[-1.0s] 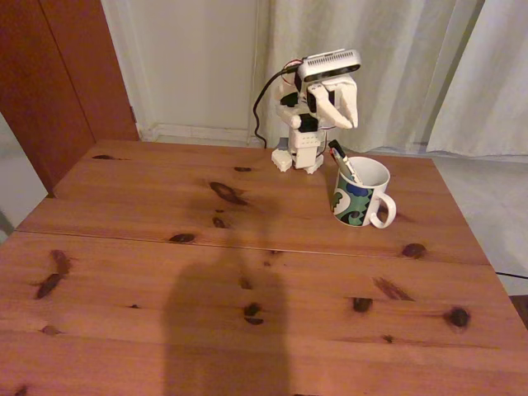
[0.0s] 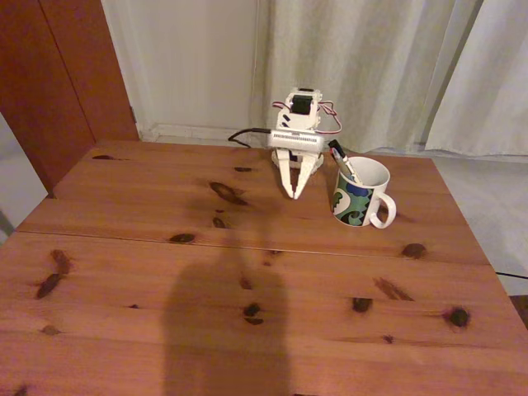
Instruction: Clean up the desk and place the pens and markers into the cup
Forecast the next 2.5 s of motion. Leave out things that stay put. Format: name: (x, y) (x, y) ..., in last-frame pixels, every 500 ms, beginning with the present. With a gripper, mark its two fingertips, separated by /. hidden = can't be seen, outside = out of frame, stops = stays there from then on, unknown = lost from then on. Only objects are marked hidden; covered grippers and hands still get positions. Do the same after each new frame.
gripper: (292, 198)/(292, 198) (301, 200)/(301, 200) (300, 198)/(300, 198) (283, 196)/(283, 196) (278, 194)/(278, 194) (278, 194)/(278, 194)

